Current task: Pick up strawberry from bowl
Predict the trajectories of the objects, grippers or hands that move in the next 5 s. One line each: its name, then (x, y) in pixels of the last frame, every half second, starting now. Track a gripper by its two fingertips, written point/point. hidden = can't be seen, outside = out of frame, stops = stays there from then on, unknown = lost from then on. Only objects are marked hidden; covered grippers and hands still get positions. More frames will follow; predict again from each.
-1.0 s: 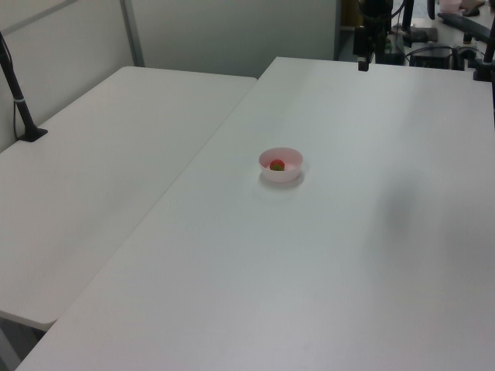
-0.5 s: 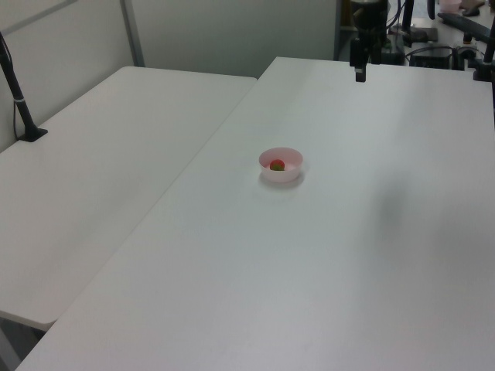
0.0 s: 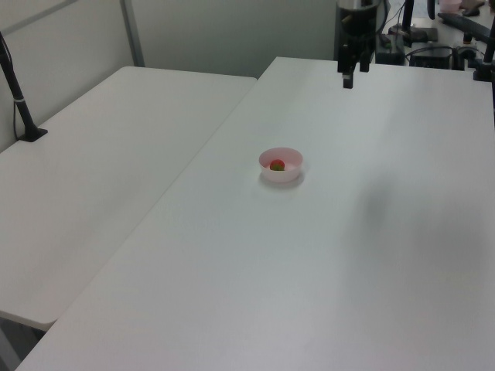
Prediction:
red strawberry: (277, 166) (277, 166) (277, 166) (277, 166) (277, 166) (278, 166) (280, 164) (282, 154) (296, 135) (313, 125) (321, 127)
gripper: (363, 74)/(347, 88) (337, 97)/(312, 107) (307, 130)/(285, 134) (295, 151)/(272, 153) (291, 159)/(269, 160) (290, 167)/(269, 167) (286, 165)/(272, 166) (286, 157)/(272, 159) (300, 136)/(288, 140) (321, 119)/(312, 126) (326, 124)/(319, 130)

